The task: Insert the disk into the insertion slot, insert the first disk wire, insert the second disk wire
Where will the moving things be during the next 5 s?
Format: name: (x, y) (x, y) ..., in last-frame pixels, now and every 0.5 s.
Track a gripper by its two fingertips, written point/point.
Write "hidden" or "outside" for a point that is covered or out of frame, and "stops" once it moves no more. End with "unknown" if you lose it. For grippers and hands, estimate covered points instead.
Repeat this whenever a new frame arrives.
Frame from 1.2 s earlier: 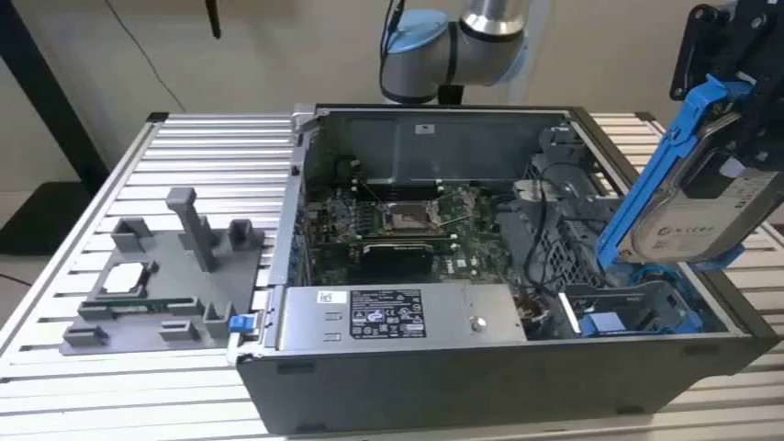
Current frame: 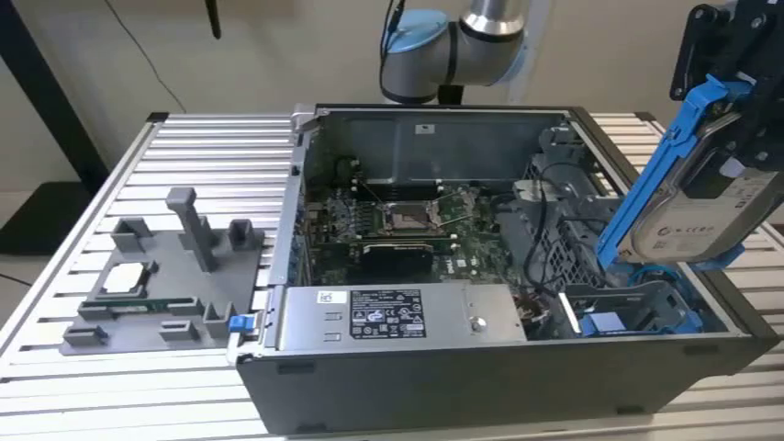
hard disk in blue caddy: (713, 184) (707, 190) (702, 197) (696, 204) (691, 210) (686, 217) (683, 222) (679, 228) (674, 234) (669, 240) (665, 244)
gripper: (687, 183)/(687, 183) (682, 185)/(682, 185) (674, 190)/(674, 190) (670, 199)/(670, 199) (667, 209)/(667, 209) (663, 218)/(663, 218) (658, 226)/(658, 226) (658, 226)/(658, 226) (654, 232)/(654, 232) (649, 240)/(649, 240) (645, 245)/(645, 245)

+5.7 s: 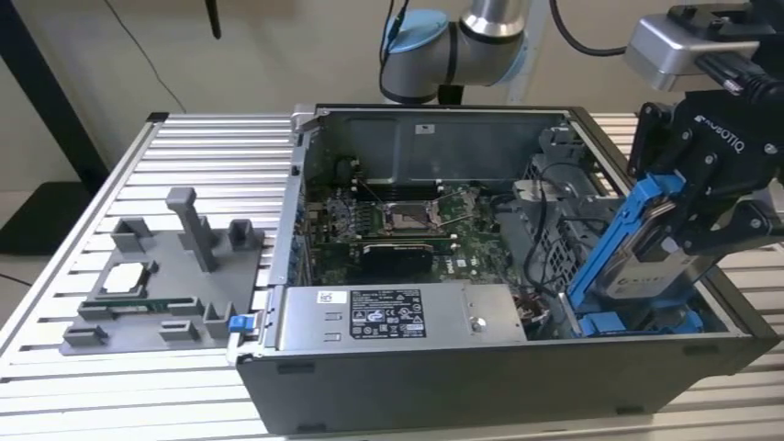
gripper: (641, 245)/(641, 245) (636, 249)/(636, 249) (631, 255)/(631, 255) (631, 254)/(631, 254) (632, 250)/(632, 250) (639, 246)/(639, 246) (643, 244)/(643, 244) (648, 239)/(648, 239) (652, 246)/(652, 246) (654, 248)/(654, 248) (658, 248)/(658, 248)

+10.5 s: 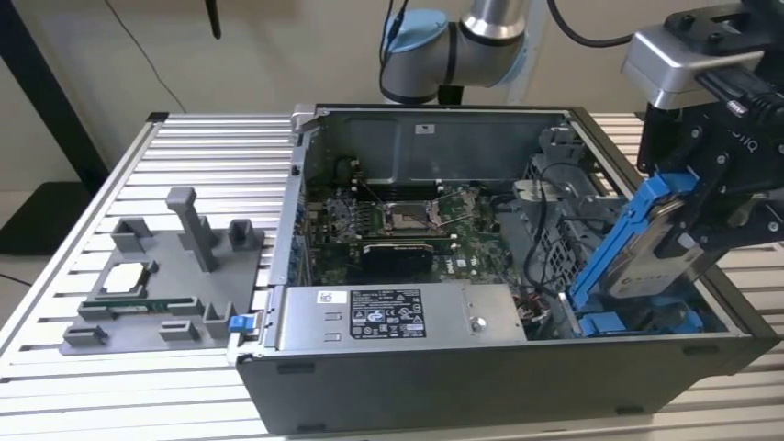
hard disk in blue caddy: (664, 245) (662, 245) (659, 248) (657, 251) (655, 253) (655, 251) (657, 251) (658, 251) (657, 253) (654, 257) (641, 275)
gripper: (658, 239)/(658, 239) (655, 238)/(655, 238) (653, 240)/(653, 240) (649, 246)/(649, 246) (646, 252)/(646, 252) (647, 247)/(647, 247) (647, 249)/(647, 249) (649, 250)/(649, 250) (648, 251)/(648, 251) (641, 235)/(661, 264) (634, 199)/(689, 281)

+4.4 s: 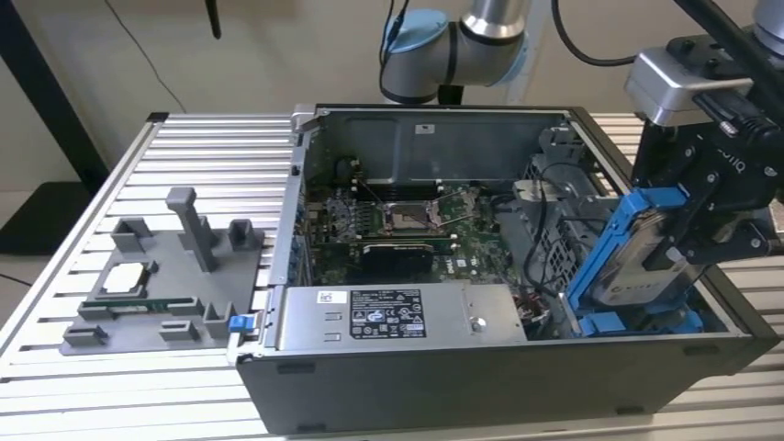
hard disk in blue caddy: (657, 254) (644, 271) (631, 289) (619, 307) (611, 317) stops
gripper: (647, 252)/(647, 252) (633, 201)/(687, 283) (634, 194)/(688, 273) (630, 188)/(682, 265) (625, 187)/(675, 262) (620, 188)/(668, 261) (613, 183)/(659, 253) (608, 183)/(652, 252) (619, 225)/(619, 225) stops

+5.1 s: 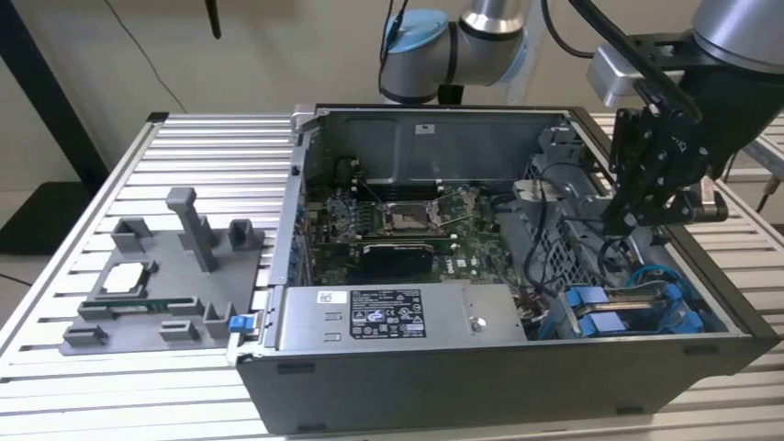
black disk wire: (590, 224) (590, 224) (591, 225) (593, 228) (596, 231) (600, 234) (603, 237) (605, 240) stops
gripper: (615, 225)/(615, 225) (615, 225)/(615, 225) (615, 226)/(615, 226) (620, 234)/(620, 234) (629, 245)/(629, 245) (637, 253)/(637, 253) (644, 257)/(644, 257) (650, 263)/(650, 263) (652, 269)/(652, 269) stops

